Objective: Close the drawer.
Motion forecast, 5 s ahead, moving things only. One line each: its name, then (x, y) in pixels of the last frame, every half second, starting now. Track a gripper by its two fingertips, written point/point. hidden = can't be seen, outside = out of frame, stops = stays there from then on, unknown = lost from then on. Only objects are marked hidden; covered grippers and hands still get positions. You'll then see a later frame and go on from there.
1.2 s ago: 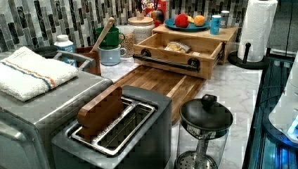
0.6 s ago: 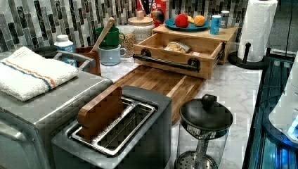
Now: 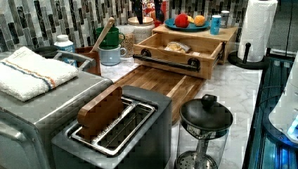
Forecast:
wooden drawer with black handle: (178, 55) (178, 55) (178, 55) (178, 55) (178, 54) (179, 54) (182, 51) (187, 47) (190, 44) stops
black robot gripper: (141, 24)/(157, 18) (141, 34)/(149, 30) (143, 49)/(146, 48) (152, 65)/(154, 64) (158, 73)/(160, 71) (159, 71)/(161, 70) (164, 67)/(166, 65) (171, 59)/(173, 58) (176, 53)/(178, 52) stops

